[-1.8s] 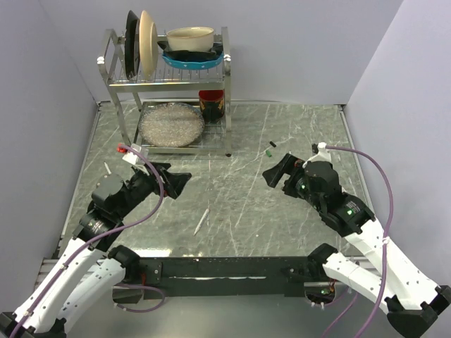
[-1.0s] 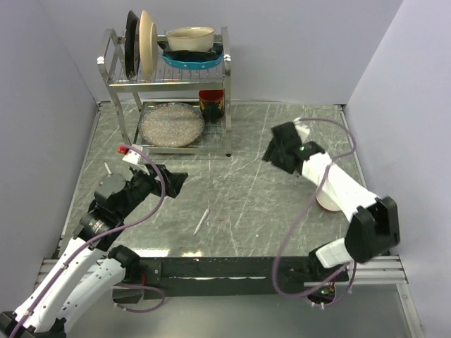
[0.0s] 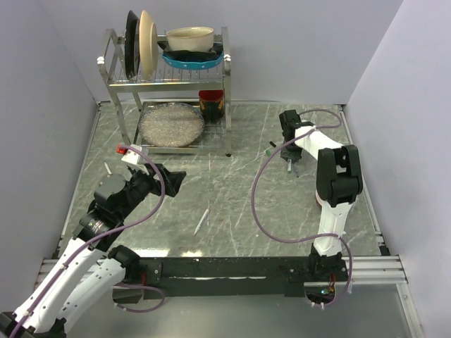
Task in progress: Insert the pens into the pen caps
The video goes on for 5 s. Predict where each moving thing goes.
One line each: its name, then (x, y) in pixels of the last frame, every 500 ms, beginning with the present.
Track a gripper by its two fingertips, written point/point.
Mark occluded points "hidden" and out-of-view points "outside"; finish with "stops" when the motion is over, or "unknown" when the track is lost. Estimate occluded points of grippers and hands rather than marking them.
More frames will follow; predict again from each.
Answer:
white marker with green tip: (290, 162) (289, 162) (284, 165) (263, 186) (254, 196) (254, 196) (254, 196) (253, 196) (244, 195) (217, 191) (208, 195)
robot's left gripper: (162, 165)/(184, 172) (163, 165)/(185, 174) (160, 168)/(180, 177) (169, 183)/(187, 181) (189, 200)/(201, 198) (183, 197)/(197, 195) (180, 196)/(195, 194) (181, 196)/(195, 195) (192, 202)/(204, 200) (206, 202)/(215, 200) (213, 199)/(215, 198)
robot's right gripper: (289, 160)/(294, 161) (289, 161)/(293, 162) (287, 162)/(287, 162) (261, 189)/(261, 189) (235, 184)/(235, 184) (249, 184)/(255, 185) (253, 187)/(260, 187) (253, 189)/(255, 189) (245, 183)/(245, 183) (215, 179)/(215, 179) (205, 183)/(205, 183)

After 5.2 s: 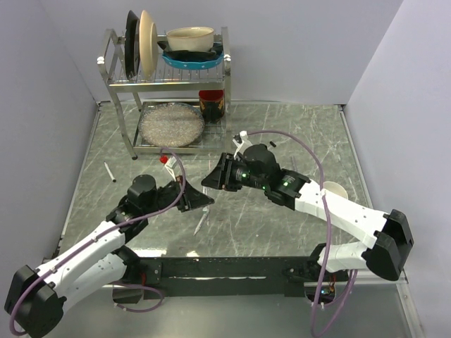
white marker with green tip: (205, 197) (192, 182) (186, 180) (185, 180) (186, 182) (188, 186) (196, 198) (201, 195) stops
green pen cap: hidden hidden (268, 153) (269, 153) (269, 161) (267, 176) (234, 168) (210, 166) (205, 168) stops
robot's left gripper: (212, 200)/(213, 200) (196, 186)/(196, 187) (192, 187)/(193, 187) (191, 187)/(192, 188) (189, 186)/(190, 186) (194, 193)/(195, 193) (203, 205)/(204, 205) (208, 203)/(209, 203) stops
robot's right gripper: (203, 181)/(210, 182) (254, 137)/(264, 138) (268, 150)/(275, 149) (266, 151)/(272, 151) (269, 153)/(270, 153) (269, 177)/(271, 178) (234, 161)/(235, 162) (209, 163)/(210, 163) (206, 165)/(207, 165) stops

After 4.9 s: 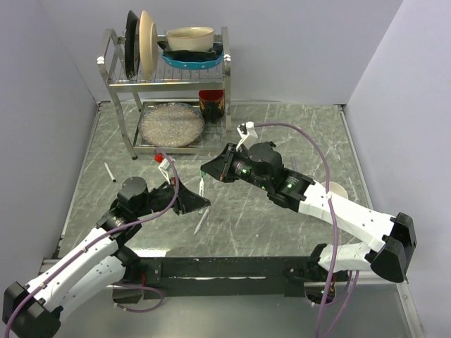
white marker with green tip: (202, 194) (201, 194) (201, 194) (201, 194) (201, 196) (198, 198) (191, 197) (188, 202) (188, 205) stops
green pen cap: (203, 171) (203, 169) (202, 169) (202, 170) (202, 175) (200, 180) (191, 177) (189, 182) (189, 186) (193, 188) (194, 187)
robot's left gripper: (209, 202)/(209, 202) (209, 202)/(209, 202) (209, 202)/(209, 202) (209, 201)/(209, 201) (209, 201)/(209, 201) (208, 206)/(208, 206) (202, 200)/(202, 200) (197, 208)/(197, 208) stops
robot's right gripper: (203, 167)/(204, 167) (202, 163)/(203, 163) (202, 164)/(203, 164) (202, 165)/(204, 165) (200, 171)/(201, 171) (202, 179)/(203, 179) (190, 188)/(203, 187) (183, 179)/(196, 173) (179, 180)/(188, 175) (187, 181)/(187, 181) (188, 180)/(188, 180)

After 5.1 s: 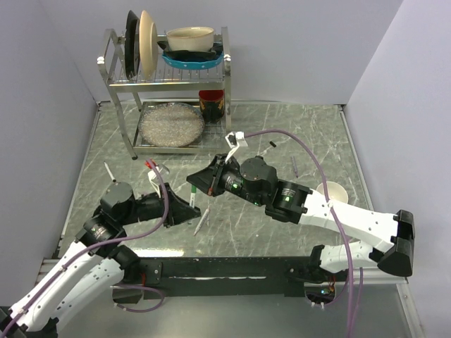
white marker with green tip: (192, 204) (194, 209) (193, 211) (191, 212) (187, 213) (187, 209) (183, 180) (206, 193) (226, 201) (236, 207) (238, 208)
green pen cap: (194, 187) (195, 191) (193, 192) (191, 193) (188, 195) (191, 191) (183, 161) (207, 178) (227, 187) (237, 194) hidden
robot's left gripper: (200, 210)/(200, 210) (202, 214)/(203, 215) (200, 215)/(201, 216) (199, 216)/(199, 217) (193, 219)/(194, 219) (194, 214)/(194, 214) (186, 181)/(186, 181) (210, 201)/(211, 201) (227, 207)/(229, 207) (225, 209)/(231, 208) (197, 187)/(217, 179)
robot's right gripper: (188, 180)/(189, 180) (189, 186)/(190, 186) (186, 187)/(188, 187) (186, 189)/(188, 189) (184, 194)/(185, 193) (188, 185)/(189, 185) (205, 180)/(220, 179) (240, 186)/(259, 188) (249, 189)/(268, 192) (247, 190)/(267, 193) (231, 198)/(251, 190)

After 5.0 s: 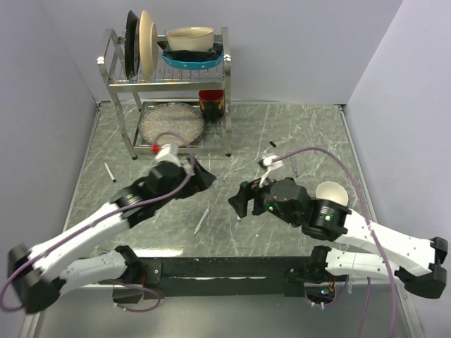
white marker with orange tip: (202, 222) (202, 222) (199, 222) (180, 217) (170, 215) stops
robot's left gripper: (194, 185)/(215, 178) (147, 188)/(160, 180) (139, 197)/(152, 188) (134, 198)/(147, 188) (139, 196)/(155, 184) (149, 209)/(161, 196) (157, 210)/(164, 199) (160, 204)/(160, 204) (177, 205)/(177, 205) (173, 210)/(180, 203) (157, 216)/(161, 204)
robot's right gripper: (230, 199)/(250, 190) (208, 223)/(214, 203) (203, 232)/(204, 215) (200, 227)/(200, 209) (198, 210)/(203, 193) (219, 193)/(232, 179) (223, 191)/(235, 177) (224, 190)/(236, 177) (225, 191)/(237, 178) (228, 191)/(240, 178) (231, 191)/(243, 178)

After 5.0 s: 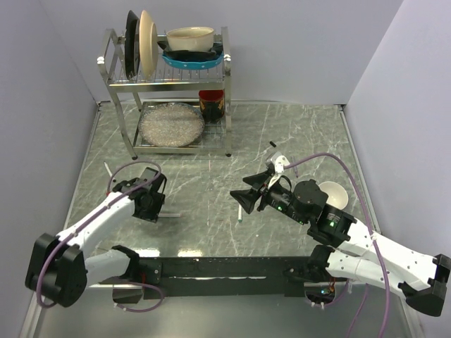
white marker with orange tip: (168, 215) (168, 216) (167, 220) (179, 207) (193, 196) (201, 192) (208, 190) (215, 193) stops
robot's left gripper: (157, 217)/(161, 204) (160, 220)/(163, 212) (161, 217)/(161, 217) (182, 189)/(182, 188) (194, 191)/(194, 191) (196, 190)/(196, 190) (169, 177)/(175, 163) (110, 208)/(109, 191) (99, 231)/(96, 215) (102, 234)/(100, 221) (101, 230)/(101, 230)
robot's right gripper: (231, 191)/(243, 178) (229, 192)/(241, 180) (222, 193)/(234, 183) (203, 208)/(216, 201) (192, 208)/(202, 203) (193, 204)/(194, 204) (202, 197)/(203, 197) (211, 200)/(213, 200) stops

